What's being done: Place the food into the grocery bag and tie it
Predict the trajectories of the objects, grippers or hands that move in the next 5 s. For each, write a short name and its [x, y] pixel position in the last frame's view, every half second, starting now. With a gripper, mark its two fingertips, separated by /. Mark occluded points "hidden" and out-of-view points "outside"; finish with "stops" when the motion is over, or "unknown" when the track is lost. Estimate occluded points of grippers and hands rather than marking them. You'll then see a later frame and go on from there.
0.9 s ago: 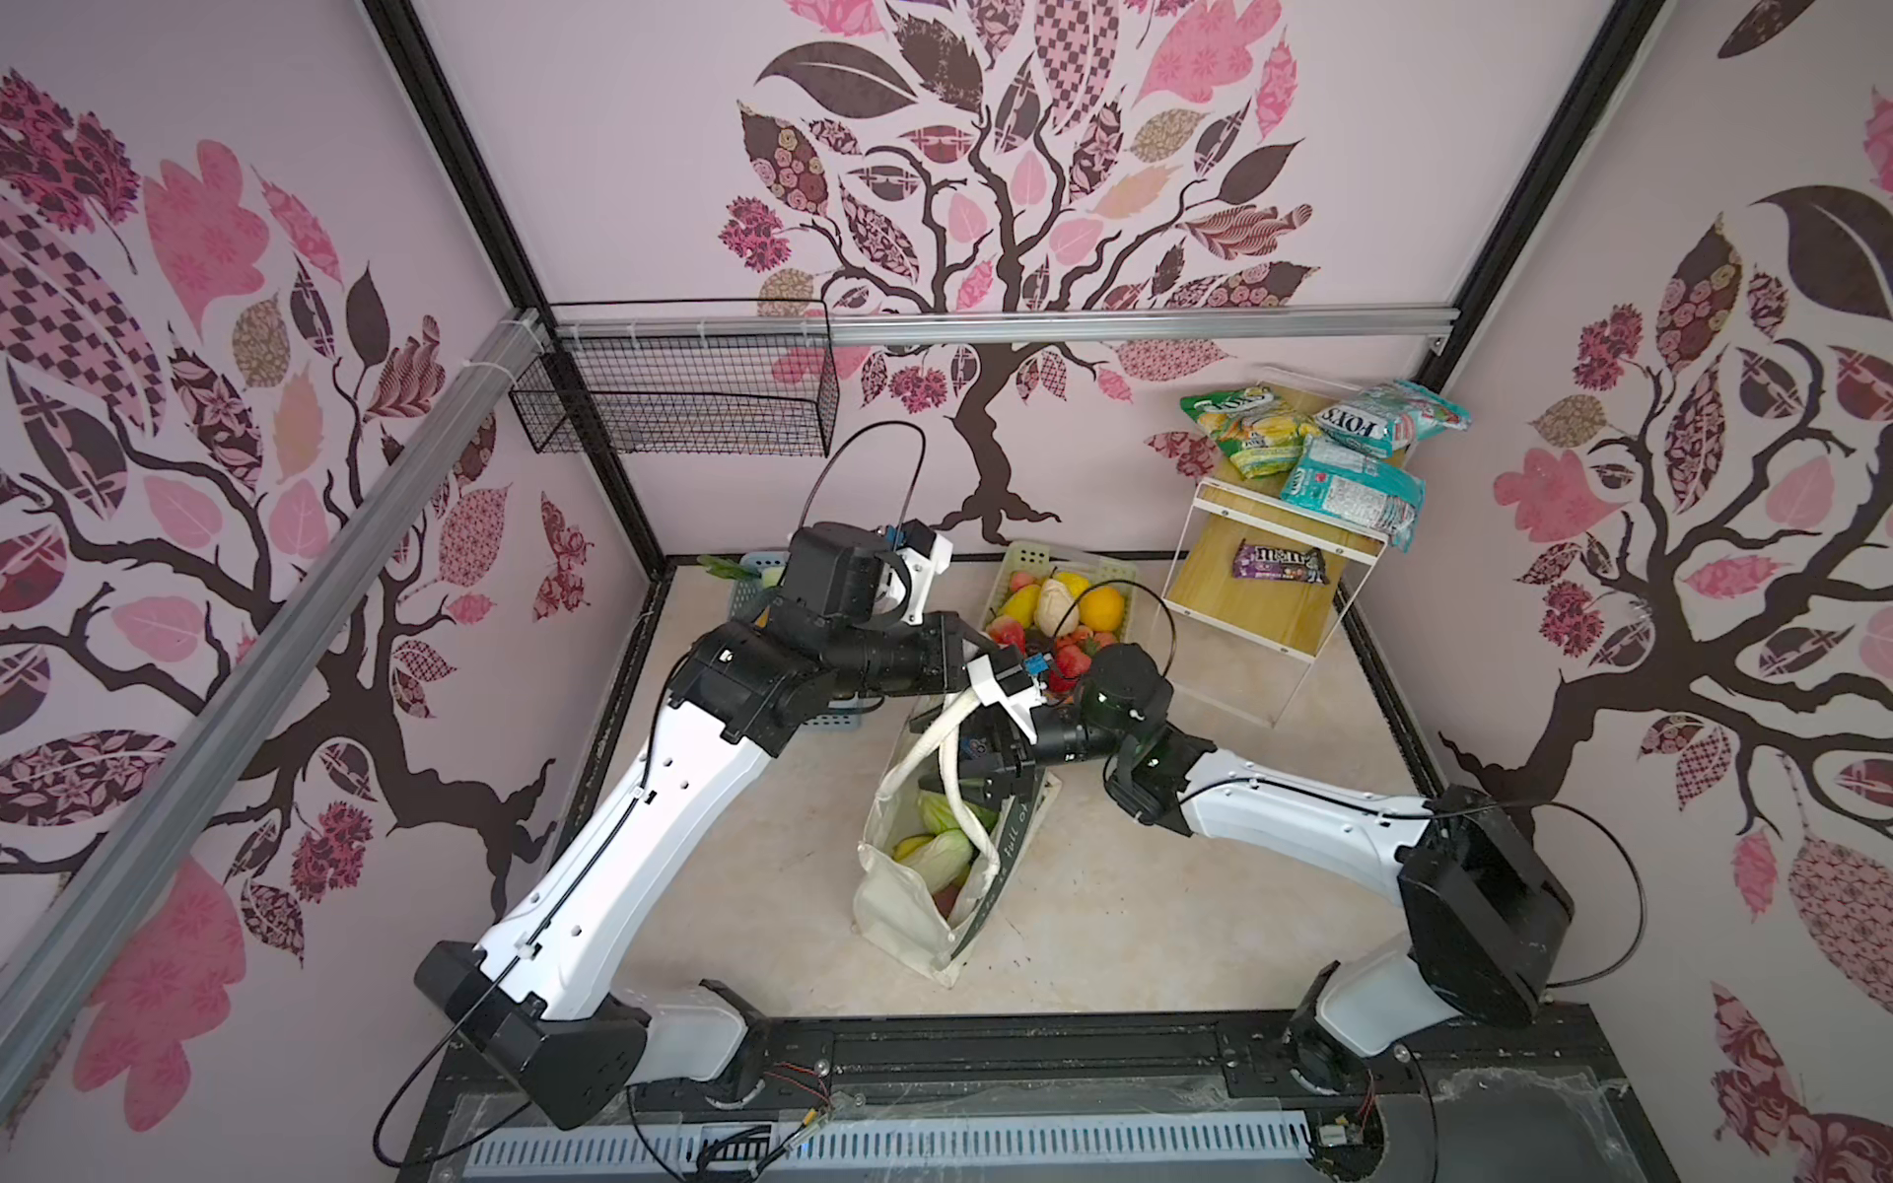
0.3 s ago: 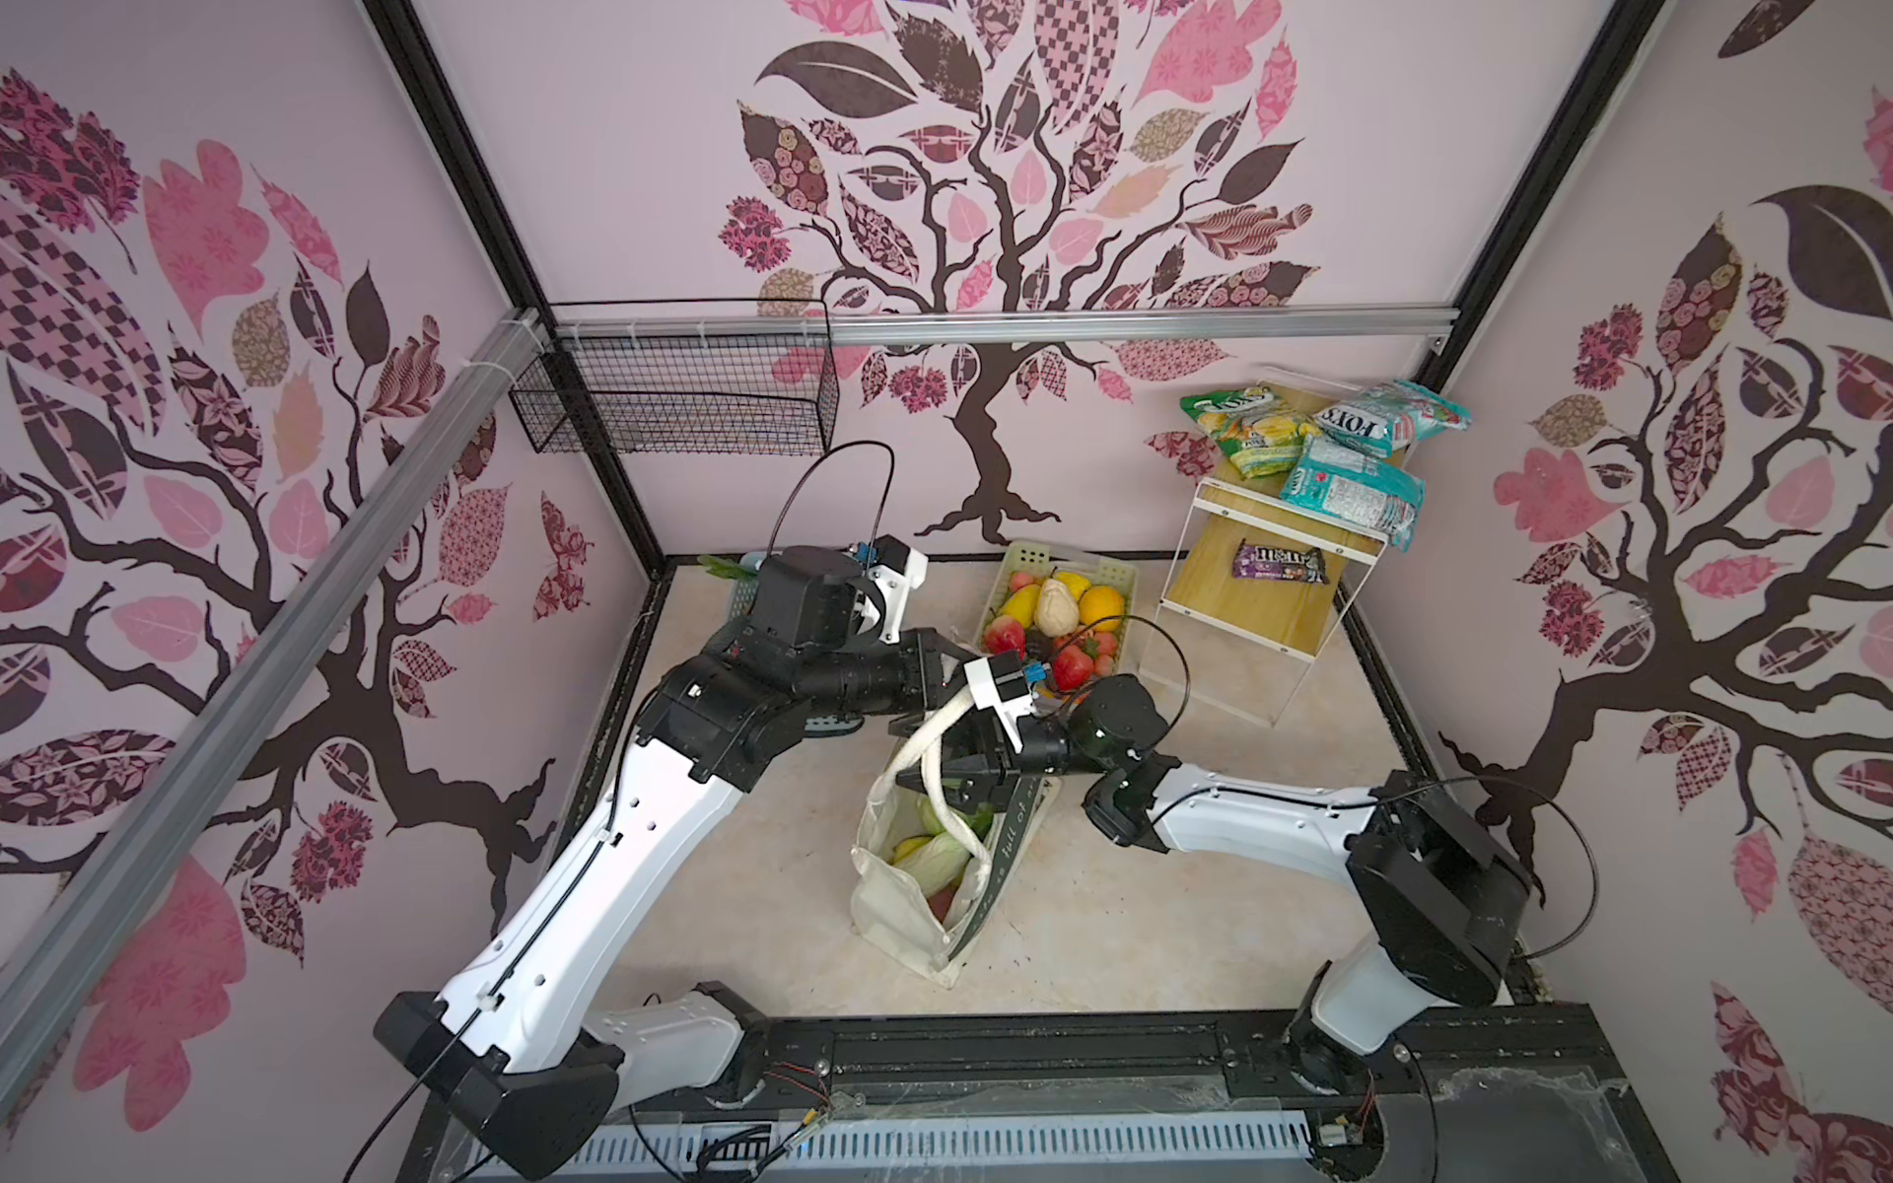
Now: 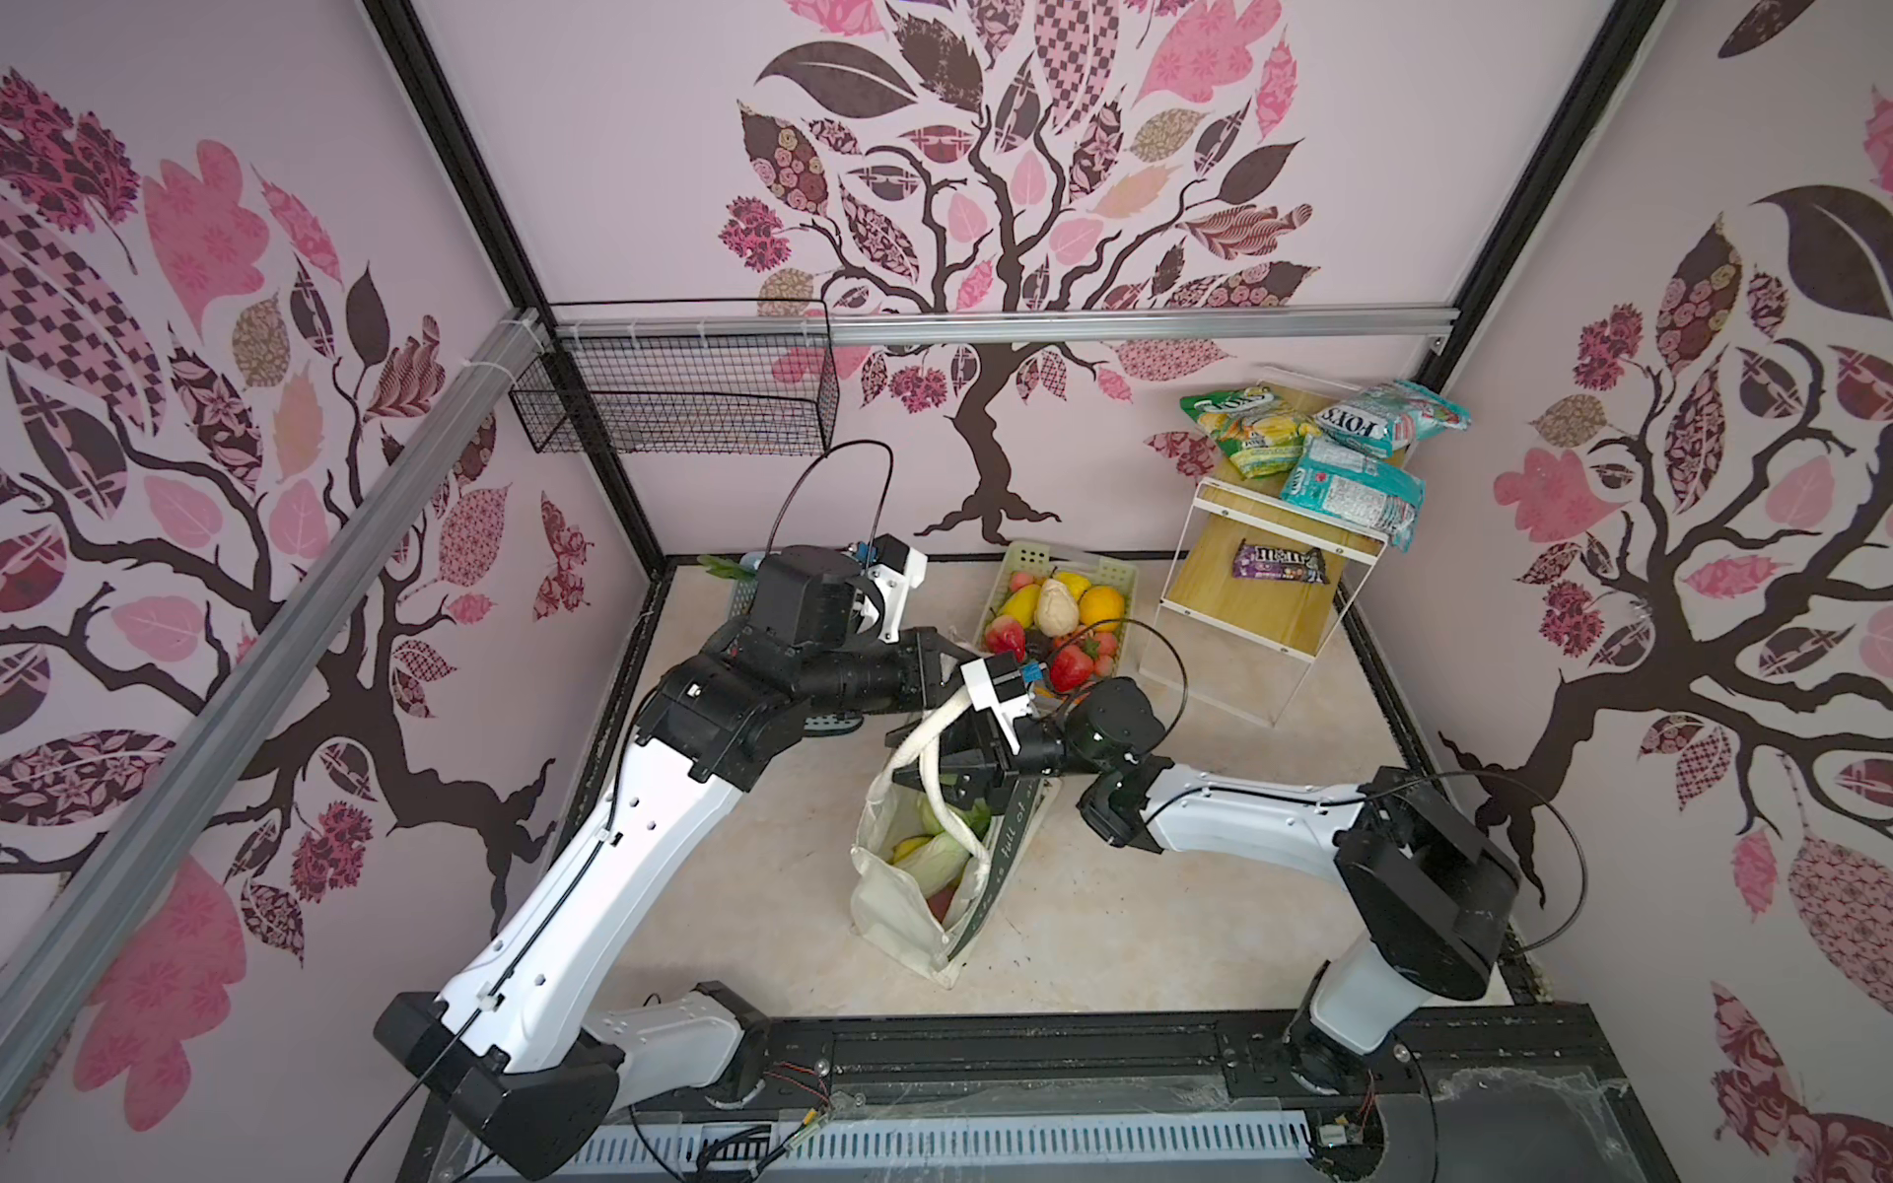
cream canvas grocery bag: [950, 837] [950, 837] [950, 837] [953, 825] [985, 793] [988, 792] [990, 783] stops
robot's left gripper: [970, 665]/[979, 665] [965, 671]/[973, 670] [957, 671]/[965, 670] [946, 668]/[953, 667] [904, 696]/[912, 696] [865, 750]/[872, 748] [866, 756]/[871, 754] [877, 758]/[882, 756] stops
robot's right gripper: [893, 777]/[886, 744] [887, 769]/[884, 757] [891, 754]/[890, 749] [927, 732]/[929, 728] [1023, 708]/[1025, 707] [1076, 714]/[1080, 714] [1094, 723]/[1098, 724] [1078, 697]/[1105, 693] [1034, 746]/[1062, 741] [1021, 722]/[1052, 724] [1053, 716]/[1057, 717]

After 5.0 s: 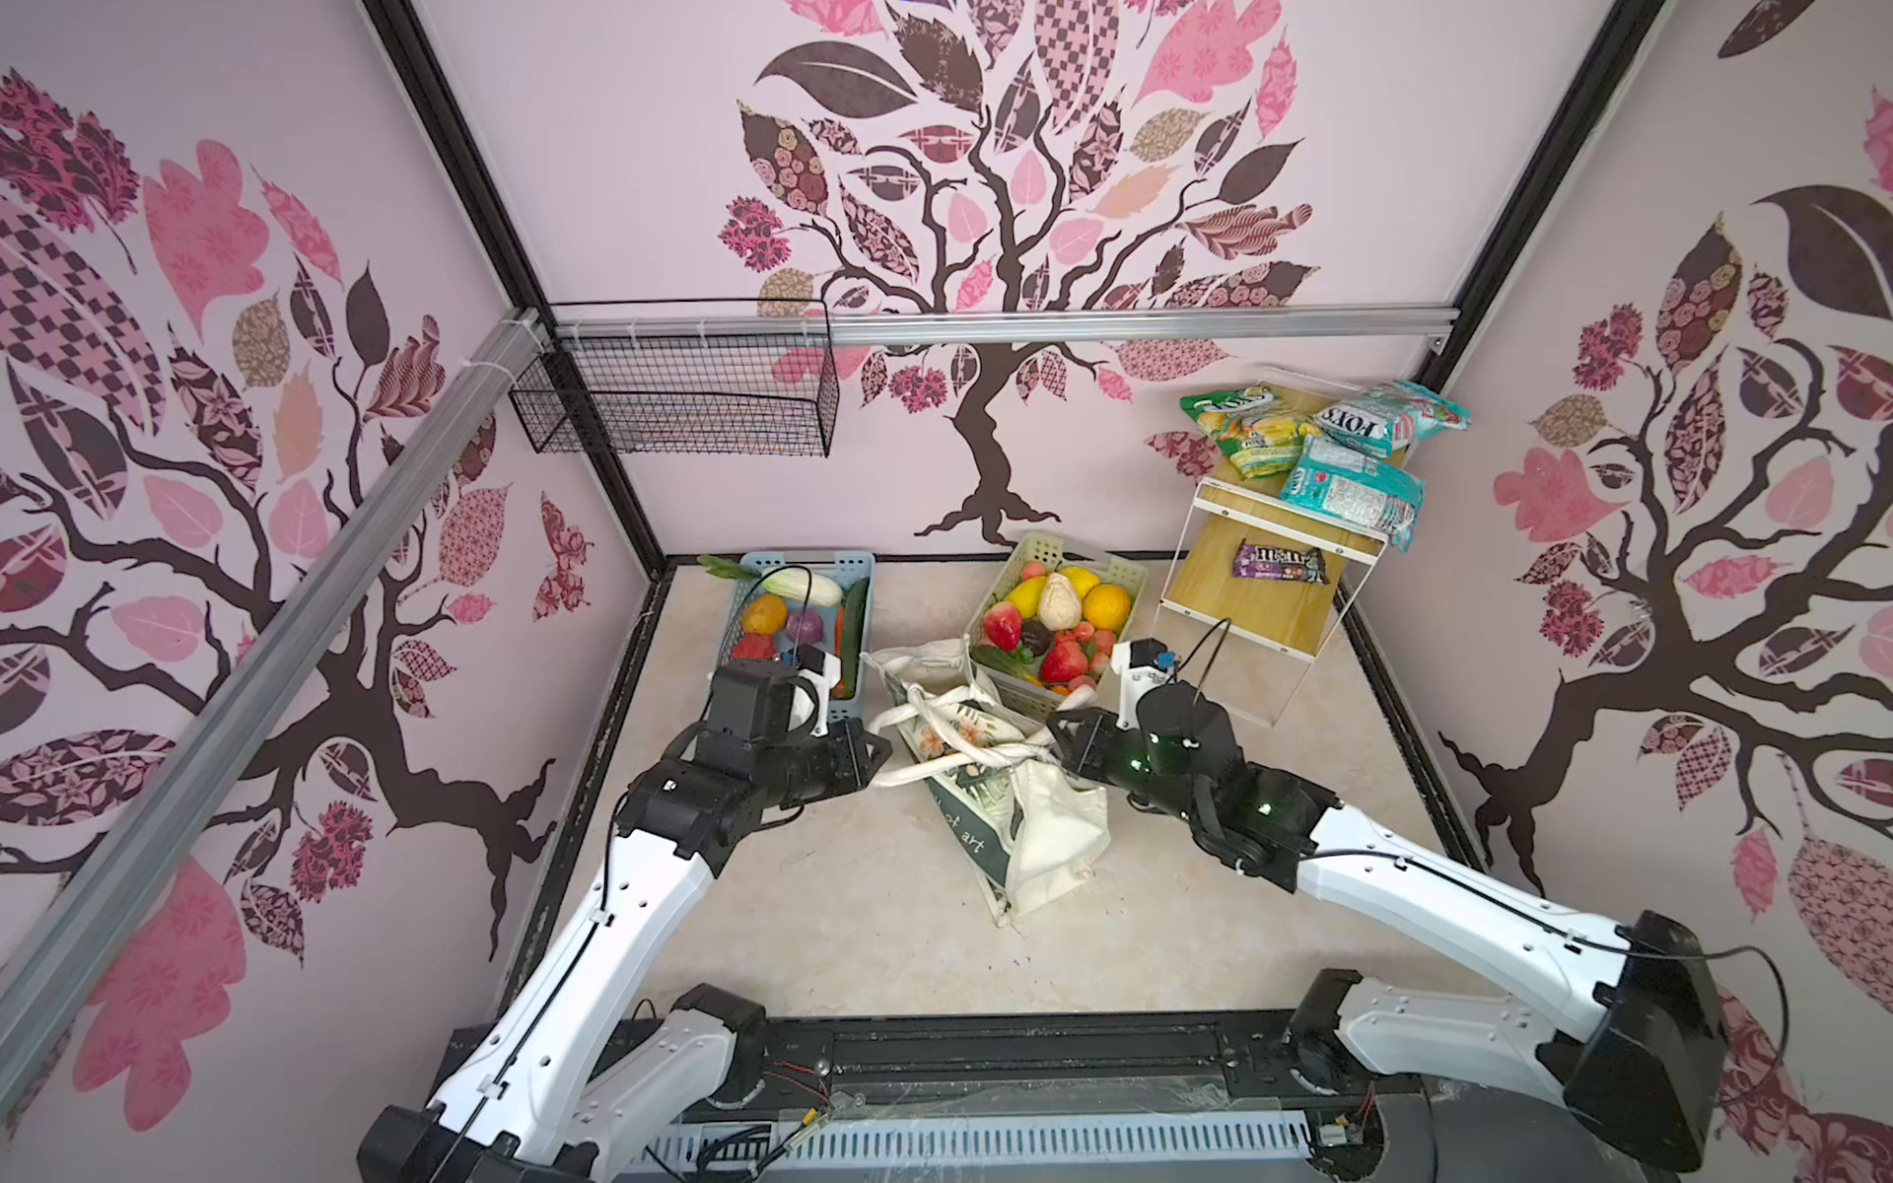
robot's left gripper: [882, 751]/[888, 750] [864, 759]/[869, 757] [857, 760]/[867, 756] [841, 767]/[871, 752] [805, 737]/[843, 721] [687, 691]/[762, 656] [672, 750]/[744, 724] [689, 724]/[760, 702] [707, 718]/[777, 702] stops
robot's right gripper: [1053, 716]/[1056, 717] [1084, 721]/[1086, 723] [1076, 713]/[1079, 714] [1068, 710]/[1101, 711] [1032, 716]/[1075, 699] [1140, 627]/[1212, 633] [1208, 689]/[1280, 710] [1244, 705]/[1317, 730] [1223, 707]/[1295, 723] stops

